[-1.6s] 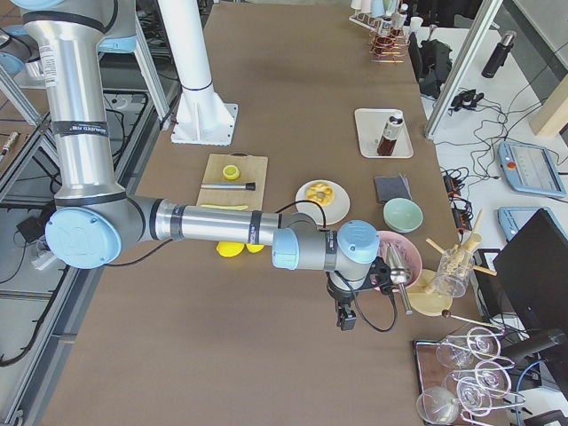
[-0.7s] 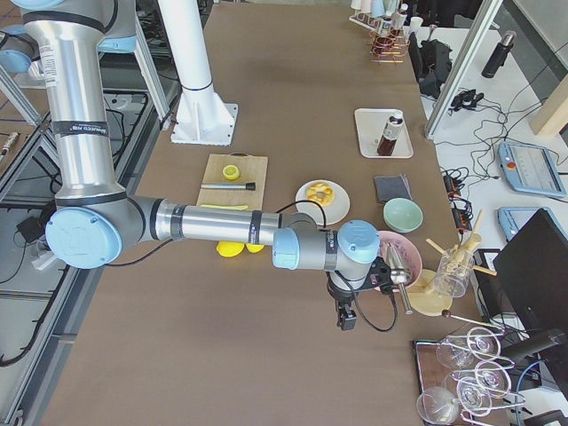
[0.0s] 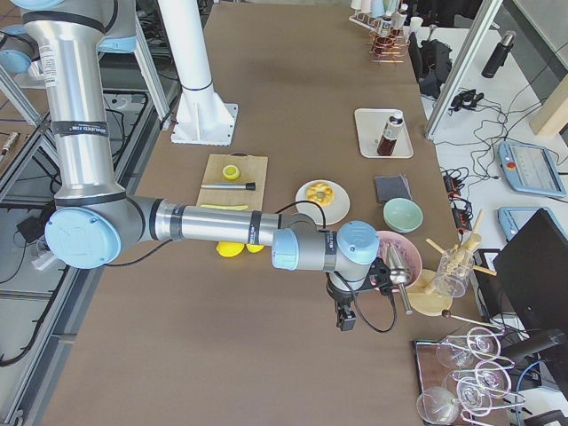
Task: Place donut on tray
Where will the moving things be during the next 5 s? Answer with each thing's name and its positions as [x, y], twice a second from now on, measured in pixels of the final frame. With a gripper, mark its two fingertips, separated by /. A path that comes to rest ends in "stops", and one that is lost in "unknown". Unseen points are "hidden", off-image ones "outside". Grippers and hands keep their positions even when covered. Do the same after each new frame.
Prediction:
white round plate: [322, 202] [322, 202] [322, 202] [322, 202] [322, 202] [322, 202] [322, 202] [321, 200] [320, 198] [324, 171] [329, 135]
yellow donut: [319, 194] [319, 194] [319, 194] [319, 194] [319, 194] [319, 194] [319, 194] [318, 193] [317, 192] [321, 165] [326, 131]
robot's right gripper: [332, 292]/[341, 324] [330, 293]/[339, 325] [337, 278]/[348, 309] [342, 253]/[349, 283] [340, 235]/[341, 261] [329, 217]/[327, 240] [322, 208]/[320, 230] [315, 219]/[314, 233] [315, 221]/[315, 222] [322, 193]/[322, 194] [327, 151]/[327, 152]

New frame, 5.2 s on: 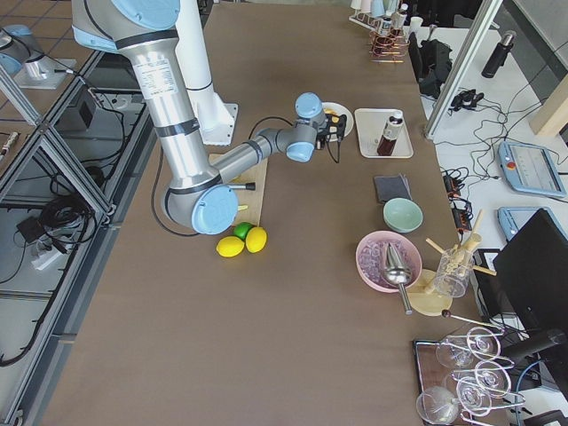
white round plate: [331, 122] [314, 65] [314, 49] [314, 40] [315, 39] [316, 39] [316, 38] [317, 38] [319, 37] [335, 44] [352, 54]
yellow donut: [328, 118] [312, 64] [311, 48] [312, 39] [312, 38] [313, 38] [313, 38] [314, 37] [316, 37] [333, 44] [350, 54]
robot's left gripper: outside [337, 3]/[335, 7] [332, 11]/[331, 13] [322, 16]/[320, 18] [313, 23]/[312, 23] [312, 26]/[311, 26] [312, 27]/[311, 27] [312, 27]/[312, 27] [315, 29]/[315, 29] [324, 34]/[324, 34] [345, 43]/[345, 43]
robot's right gripper: [324, 134]/[323, 135] [304, 81]/[304, 81] [299, 57]/[299, 57] [301, 51]/[300, 52] [301, 51]/[301, 51] [301, 51]/[301, 51] [301, 50]/[301, 50] [302, 48]/[302, 49] [309, 40]/[303, 51] [315, 42]/[308, 59] [328, 69]/[323, 87]

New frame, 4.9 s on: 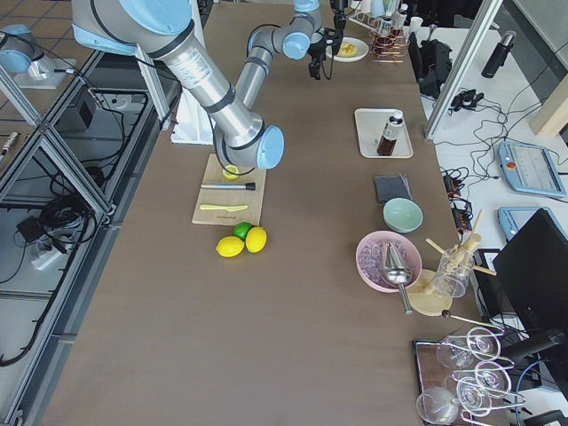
white round plate: [348, 50] [371, 74] [394, 98] [392, 109] [386, 117] [381, 126] stops
yellow donut: [346, 50] [369, 74] [391, 99] [389, 110] [384, 119] [378, 127] stops
robot's left gripper: [341, 41]/[341, 41] [358, 63]/[359, 63] [373, 88]/[374, 88] [374, 102]/[374, 103] [365, 109]/[367, 110] [357, 98]/[366, 104] [347, 69]/[352, 75] [344, 28]/[344, 36] outside/[334, 2] outside outside
robot's right gripper: [325, 64]/[319, 82] [341, 100]/[340, 118] [348, 142]/[351, 161] [348, 161]/[353, 181] [347, 169]/[352, 190] [347, 173]/[351, 194] [349, 192]/[354, 215] [346, 235]/[354, 261] [332, 276]/[340, 306] [318, 298]/[325, 330] [318, 300]/[324, 333]

